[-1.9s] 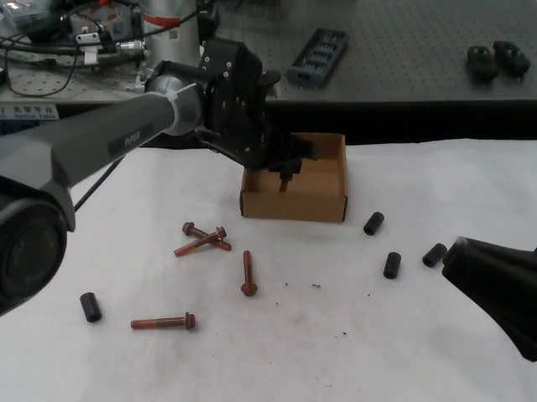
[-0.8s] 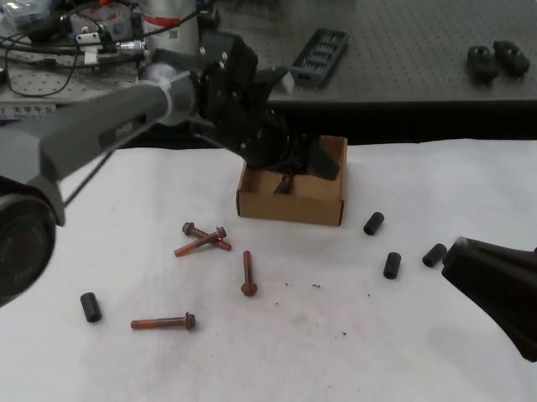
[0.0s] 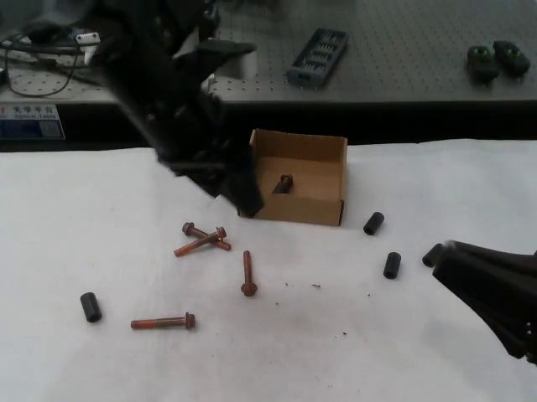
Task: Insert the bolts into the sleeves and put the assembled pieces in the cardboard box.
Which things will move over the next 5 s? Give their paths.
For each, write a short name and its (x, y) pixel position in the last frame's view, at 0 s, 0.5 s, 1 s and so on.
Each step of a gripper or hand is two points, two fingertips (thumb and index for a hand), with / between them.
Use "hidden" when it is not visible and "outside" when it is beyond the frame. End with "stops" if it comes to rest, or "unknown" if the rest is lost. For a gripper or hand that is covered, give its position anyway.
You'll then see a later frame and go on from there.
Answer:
copper-coloured bolt: (164, 322) (164, 322) (164, 322) (170, 293) hidden (147, 253) (138, 270) (137, 320) (137, 332) stops
black sleeve: (91, 307) hidden hidden hidden hidden (105, 301) (105, 301) (105, 301) (105, 301) hidden hidden
left gripper: (209, 193)/(227, 186) (163, 241)/(185, 242) (117, 289)/(143, 297) (131, 320)/(157, 314) (124, 343)/(156, 335) (119, 309)/(148, 289) (136, 238)/(160, 220) (154, 247)/(176, 232) (132, 294)/(159, 275) (115, 326)/(145, 307) (106, 336)/(146, 327)
right gripper: (446, 249)/(435, 270) (428, 249)/(420, 268) (411, 249)/(404, 265) (410, 259)/(404, 277) stops
human hand: outside outside outside (147, 282)/(159, 281) outside outside (122, 269)/(131, 264) outside outside outside outside

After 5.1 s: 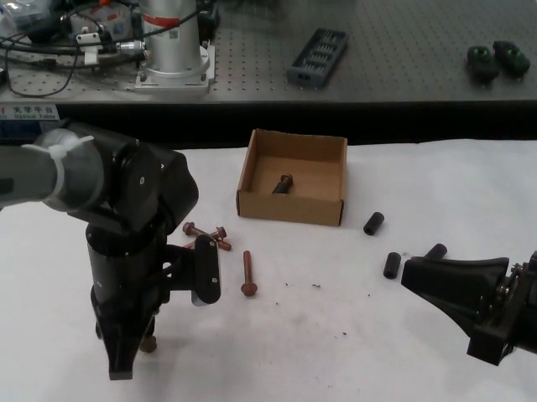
copper-coloured bolt: (137, 332) (137, 332) (137, 332) (137, 332) (123, 338) (183, 323) (185, 326) (188, 328) (189, 329) (189, 329) (197, 332)
left gripper: (104, 337)/(147, 331) (106, 341)/(150, 340) (114, 344)/(152, 342) (122, 351)/(152, 348) (138, 348)/(147, 333) (192, 311)/(208, 319) (184, 309)/(210, 320) (176, 308)/(213, 321) (169, 308)/(211, 323) (180, 317)/(205, 327) (196, 318)/(213, 324)

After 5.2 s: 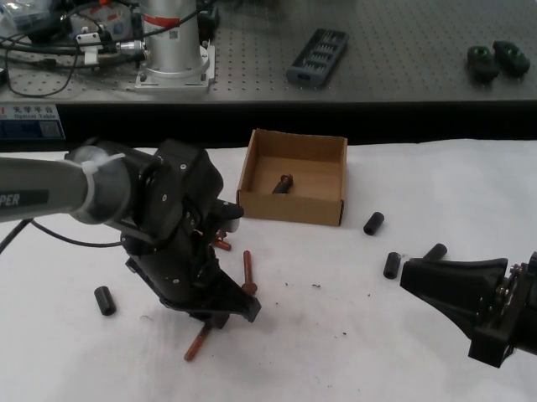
copper-coloured bolt: (203, 334) (199, 256) (139, 258) (135, 291) (131, 324) (128, 350) stops
black sleeve: (392, 265) (392, 265) (392, 265) (392, 265) (392, 265) (392, 265) (392, 265) (399, 268) (386, 251) hidden hidden
left gripper: (202, 320)/(219, 326) (192, 246)/(210, 247) (133, 234)/(149, 244) (126, 266)/(144, 278) (119, 298)/(139, 311) (113, 324)/(134, 338) stops
right gripper: (408, 264)/(402, 282) (439, 250)/(434, 266) (462, 245)/(456, 276) (435, 246)/(445, 269) (408, 247)/(433, 263) (385, 250)/(423, 260) (384, 259)/(416, 266) (389, 264)/(412, 268) (372, 245)/(393, 246) (372, 268)/(383, 273) (395, 328)/(387, 344)

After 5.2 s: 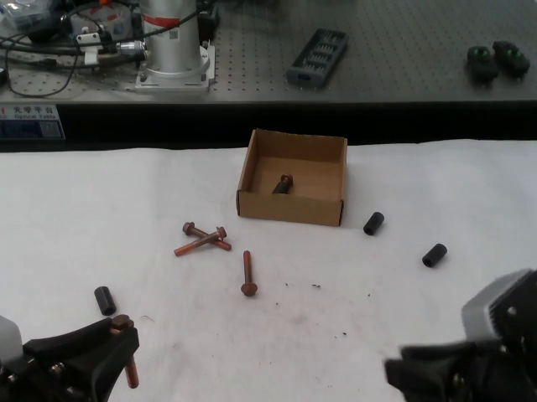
copper-coloured bolt: (128, 350) (128, 350) (128, 350) (128, 350) (128, 350) (128, 350) (128, 350) (128, 350) (133, 346) (146, 320) (162, 287)
black sleeve: hidden hidden hidden (387, 394) hidden hidden hidden hidden hidden (334, 364) (317, 359)
left gripper: (113, 324)/(134, 338) (113, 324)/(134, 338) (113, 324)/(134, 338) (113, 324)/(134, 338) (113, 324)/(134, 338) (113, 324)/(135, 338) (113, 324)/(135, 338) (114, 324)/(135, 339) (117, 320)/(140, 335) (125, 292)/(149, 312) (139, 257)/(163, 283)
right gripper: (404, 353)/(388, 372) (393, 370)/(390, 378) (383, 388)/(391, 385) (376, 400)/(395, 392) (386, 400)/(409, 400) (369, 400)/(392, 400) (352, 400)/(374, 400) (331, 379)/(343, 390) (323, 347)/(315, 376) (334, 354)/(320, 382) (314, 349)/(304, 377)

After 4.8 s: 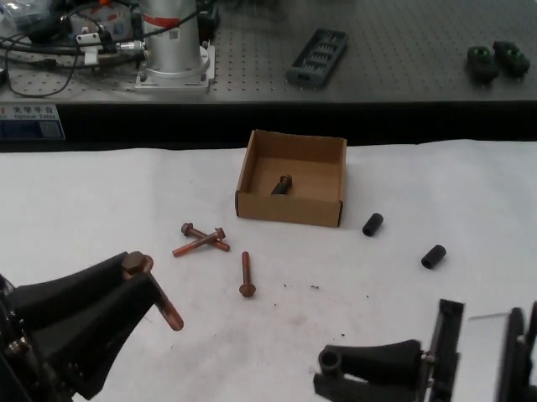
copper-coloured bolt: (155, 291) (172, 281) (189, 271) (227, 252) (255, 248) (261, 258) (263, 266) (265, 274) (253, 267) (243, 262) (245, 264)
black sleeve: (331, 366) (296, 348) (261, 330) (265, 302) (275, 293) (274, 299) (273, 303) (273, 308) (273, 305) (273, 303) (273, 308)
left gripper: (131, 260)/(155, 286) (151, 252)/(174, 278) (171, 244)/(193, 269) (211, 226)/(231, 247) (240, 222)/(258, 242) (247, 229)/(264, 251) (250, 236)/(266, 258) (253, 244)/(268, 265) (239, 239)/(255, 261) (228, 235)/(245, 257) (231, 237)/(249, 259)
right gripper: (328, 355)/(317, 384) (292, 339)/(284, 366) (257, 322)/(251, 347) (261, 295)/(256, 318) (272, 284)/(266, 307) (272, 289)/(265, 313) (272, 295)/(265, 320) (272, 301)/(266, 326) (270, 297)/(266, 323) (268, 296)/(265, 321) (268, 301)/(265, 326)

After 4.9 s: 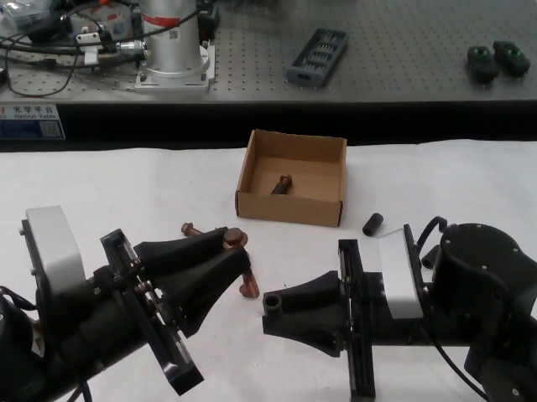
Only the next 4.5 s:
copper-coloured bolt: (243, 262) (254, 271) (259, 277) (264, 284) (264, 279) (263, 277) (266, 288) (272, 297) (279, 301) (278, 312)
black sleeve: (273, 307) (273, 313) (273, 316) (274, 319) (274, 320) (274, 324) (274, 327) (276, 328) (278, 329) (278, 322)
left gripper: (228, 235)/(247, 257) (240, 242)/(256, 265) (247, 248)/(261, 271) (253, 253)/(266, 277) (252, 248)/(265, 272) (250, 246)/(264, 271) (256, 260)/(268, 284) (265, 270)/(276, 294) (274, 274)/(285, 299) (271, 285)/(284, 309)
right gripper: (268, 300)/(265, 324) (269, 306)/(266, 332) (270, 308)/(267, 334) (271, 311)/(267, 337) (271, 312)/(267, 339) (270, 315)/(267, 344) (271, 318)/(268, 347) (272, 320)/(270, 349) (274, 322)/(272, 350) (273, 304)/(271, 331)

